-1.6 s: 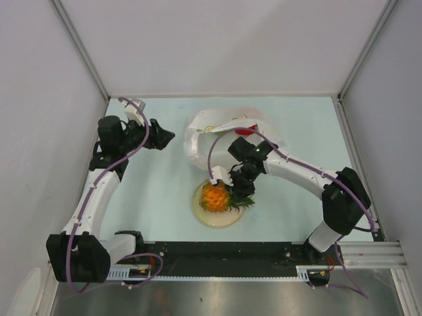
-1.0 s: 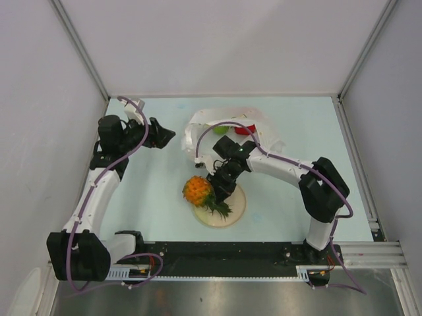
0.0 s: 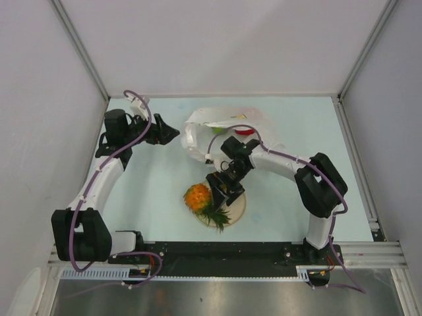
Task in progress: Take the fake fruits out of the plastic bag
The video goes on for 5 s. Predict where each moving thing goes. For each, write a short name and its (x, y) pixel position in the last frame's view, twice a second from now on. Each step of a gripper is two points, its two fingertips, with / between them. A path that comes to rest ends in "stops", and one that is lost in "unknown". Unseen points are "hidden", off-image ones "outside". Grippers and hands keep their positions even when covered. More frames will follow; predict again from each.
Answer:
yellow-orange mango: (222, 180) (222, 180) (222, 179) (222, 179) (222, 179) (222, 179) (222, 179) (222, 179) (222, 179) (221, 179) (213, 180)
red bell pepper: (245, 128) hidden hidden (245, 127) (244, 127) (243, 128) (245, 128) (239, 142) (242, 187) (229, 194) (227, 196)
robot's left gripper: (165, 129)/(178, 131) (171, 129)/(183, 137) (186, 139)/(198, 150) (199, 134)/(199, 134) (201, 130)/(201, 130) (202, 128)/(202, 128) (202, 128)/(202, 128) (203, 124)/(203, 124) (206, 125)/(206, 125) (205, 130)/(205, 130) (204, 132)/(204, 132)
robot's right gripper: (214, 210)/(226, 205) (229, 178)/(235, 166) (229, 159)/(243, 148) (236, 137)/(253, 127) (238, 136)/(247, 119) (244, 132)/(244, 113) (243, 134)/(243, 117) (235, 149)/(240, 135) (238, 194)/(243, 184) (224, 200)/(231, 189) (222, 202)/(232, 189)

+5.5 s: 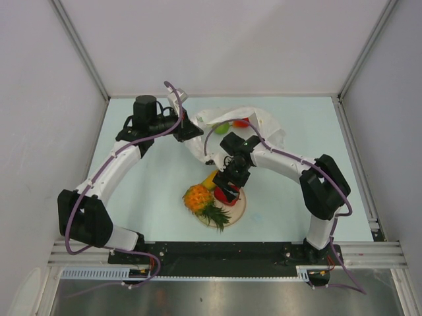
round green fruit: (222, 126) (221, 126) (221, 126) (221, 126) (221, 126) (220, 126) (219, 125) hidden (230, 152) (240, 185) (239, 206)
small red pear: (241, 122) (241, 122) (241, 122) hidden hidden hidden (234, 122) hidden (230, 112) stops
white plastic bag with lemon print: (234, 134) (235, 135) (235, 135) (236, 134) (236, 133) (233, 132) (231, 134) (226, 132) (226, 126) (229, 125) (231, 127)
robot's left gripper: (204, 132)/(204, 132) (204, 132)/(204, 132) (204, 132)/(204, 132) (204, 132)/(204, 132) (205, 121)/(205, 121) (208, 133)/(208, 133) (221, 148)/(221, 148) (221, 143)/(221, 143) (213, 125)/(213, 125) (215, 124)/(215, 124) (216, 130)/(216, 130)
robot's right gripper: (229, 201)/(236, 188) (231, 200)/(230, 185) (231, 198)/(227, 177) (245, 146)/(255, 131) (225, 135)/(234, 129) (218, 134)/(235, 128) (212, 123)/(229, 118) (207, 130)/(218, 125) (229, 136)/(239, 124) (248, 202)/(247, 185) (244, 213)/(241, 196)

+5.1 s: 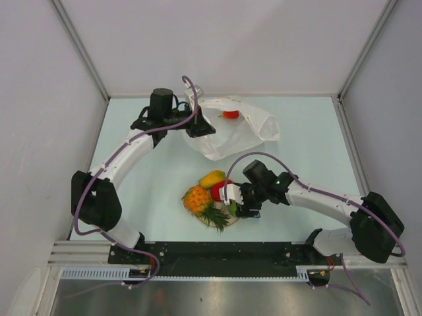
small red pear: (230, 113) (230, 113) (230, 113) (230, 111) (229, 104) (244, 105) (254, 118) (256, 119) hidden (253, 120) (266, 120)
white plastic bag with lemon print: (231, 127) (231, 127) (231, 127) (229, 122) (226, 110) (237, 100) (244, 120) (244, 127) (243, 123) (243, 118) (265, 122)
robot's left gripper: (216, 131)/(216, 131) (216, 131)/(216, 131) (216, 131)/(216, 131) (216, 132)/(216, 132) (215, 116)/(215, 116) (228, 79)/(228, 79) (241, 119)/(241, 119) stops
robot's right gripper: (242, 216)/(239, 199) (238, 219)/(235, 198) (244, 216)/(243, 193) (238, 169)/(250, 151) (241, 115)/(258, 107) (277, 101)/(298, 96) (279, 130)/(300, 126) (256, 141)/(273, 133) (248, 131)/(261, 124) (249, 119)/(256, 106) (319, 116)/(333, 108)

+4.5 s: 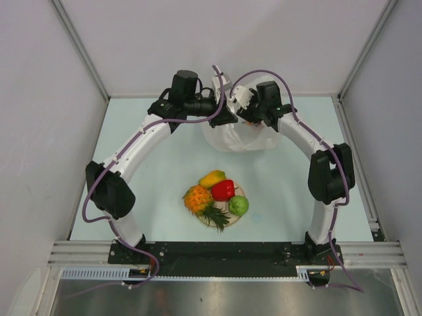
small red pear: (253, 120) (267, 120) (268, 130) (267, 132) (263, 131) (262, 132) (254, 137) (252, 121) (255, 132) (242, 148) hidden
white plastic bag with lemon print: (243, 117) (267, 122) (263, 128) (262, 129) (256, 127) (253, 127) (252, 130) (253, 131) (246, 118) (229, 104) (222, 110)
robot's left gripper: (238, 120)/(238, 120) (238, 120)/(238, 120) (239, 121)/(239, 121) (239, 122)/(239, 122) (238, 124)/(238, 124) (237, 126)/(237, 126) (237, 130)/(237, 130) (239, 128)/(239, 128) (237, 79)/(237, 79) (197, 82)/(202, 85) (171, 84)/(192, 99)
robot's right gripper: (251, 117)/(257, 105) (318, 117)/(333, 108) (267, 129)/(273, 119) (267, 136)/(268, 125) (262, 130)/(262, 112) (265, 139)/(264, 124) (258, 143)/(256, 133) (253, 131)/(256, 120) (259, 132)/(266, 124) (237, 148)/(242, 136) (239, 181)/(240, 169)

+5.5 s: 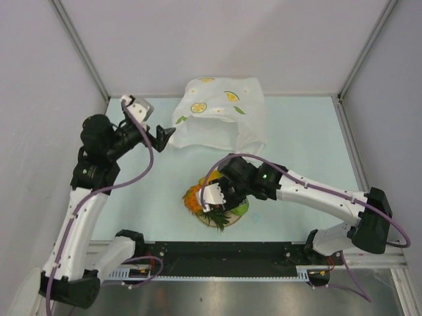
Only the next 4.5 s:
robot's left gripper: (153, 109)/(174, 127) (139, 119)/(163, 136) (144, 122)/(166, 139) (144, 122)/(166, 138) (144, 122)/(166, 137) (145, 122)/(167, 136) (145, 121)/(167, 136) (147, 123)/(168, 137) (146, 124)/(167, 138) (144, 125)/(165, 137)
robot's right gripper: (228, 200)/(223, 187) (228, 199)/(222, 188) (230, 202)/(223, 191) (233, 205)/(223, 190) (237, 207)/(225, 190) (235, 206)/(224, 189) (245, 195)/(242, 185) (251, 202)/(250, 201) (246, 206)/(245, 204) (258, 195)/(257, 177)

